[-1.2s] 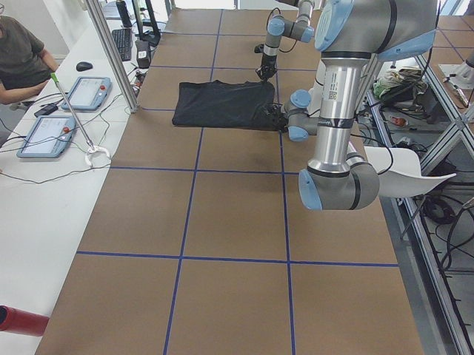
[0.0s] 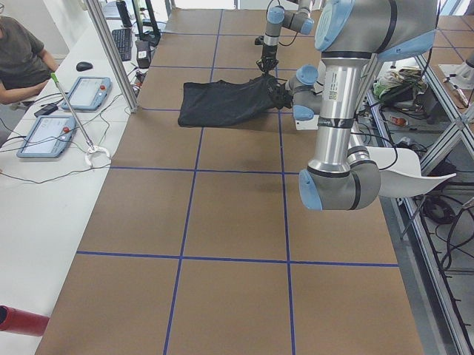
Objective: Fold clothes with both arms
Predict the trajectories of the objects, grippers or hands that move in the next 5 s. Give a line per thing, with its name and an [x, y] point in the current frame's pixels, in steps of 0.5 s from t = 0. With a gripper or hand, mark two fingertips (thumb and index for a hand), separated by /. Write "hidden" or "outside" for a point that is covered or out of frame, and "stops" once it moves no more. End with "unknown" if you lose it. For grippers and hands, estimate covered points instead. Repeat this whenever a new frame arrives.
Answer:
black shirt: [226, 103] [224, 101] [218, 101] [212, 102] stops
robot's left gripper: [278, 101]/[277, 101] [271, 88]/[271, 87] [239, 90]/[238, 89] [202, 99]/[201, 98] [176, 116]/[170, 103] [178, 112]/[172, 95] [184, 115]/[181, 98] [185, 141]/[190, 124] [176, 177]/[189, 161] [167, 216]/[185, 200] [160, 225]/[178, 207]
robot's right gripper: [265, 77]/[266, 77] [257, 66]/[258, 66] [236, 67]/[237, 67] [210, 76]/[211, 76] [182, 78]/[188, 76] [174, 69]/[187, 66] [192, 64]/[203, 58] [207, 49]/[212, 41] [213, 24]/[214, 16] [219, 3]/outside [226, 5]/outside

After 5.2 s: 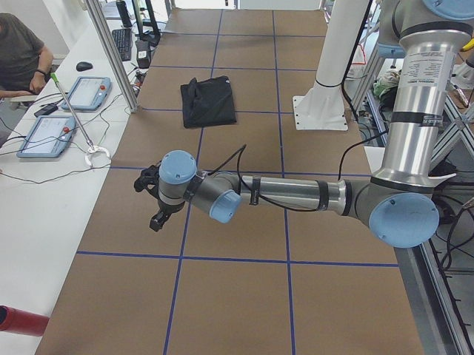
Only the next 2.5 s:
human hand on the left: [28, 92]/[34, 94] [40, 82]/[44, 85] [47, 76]/[50, 80] outside outside outside
robot's left gripper: [159, 226]/[177, 206] [167, 232]/[183, 210] [168, 229]/[183, 207] [165, 221]/[181, 199] [164, 214]/[181, 194] [164, 213]/[181, 192]

